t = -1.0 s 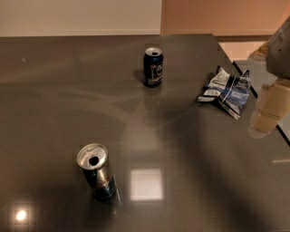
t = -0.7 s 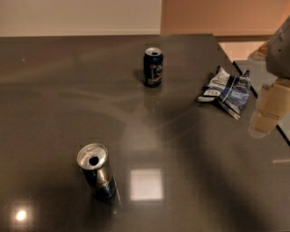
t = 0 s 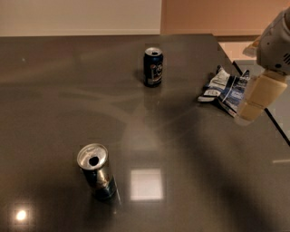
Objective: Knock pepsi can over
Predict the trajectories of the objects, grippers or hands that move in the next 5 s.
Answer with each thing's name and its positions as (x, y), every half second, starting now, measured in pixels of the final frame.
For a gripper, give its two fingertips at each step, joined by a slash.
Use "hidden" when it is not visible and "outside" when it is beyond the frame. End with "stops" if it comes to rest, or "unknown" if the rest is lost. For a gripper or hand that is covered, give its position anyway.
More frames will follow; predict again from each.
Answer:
dark blue Pepsi can: (153, 67) (153, 67) (153, 67) (153, 67) (153, 67) (153, 67) (153, 67) (153, 67) (154, 66) (154, 64) (156, 59)
robot gripper with beige fingers: (241, 122)/(245, 52) (216, 100)/(231, 44) (198, 83)/(218, 44) (182, 76)/(203, 46) (166, 70)/(184, 48) (156, 68)/(173, 49) (146, 68)/(162, 50) (143, 67)/(157, 51) (145, 63)/(149, 55) (145, 60)/(148, 53) (146, 56)/(150, 49)

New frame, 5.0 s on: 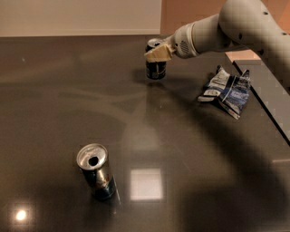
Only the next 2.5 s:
dark blue Pepsi can: (156, 59) (161, 59) (164, 66) (169, 78) (172, 87) (176, 93)
robot gripper with beige fingers: (146, 56)/(150, 49) (151, 58)/(153, 50) (155, 66)/(156, 58) (159, 78)/(161, 69) (163, 88)/(164, 78) (165, 96)/(166, 85)

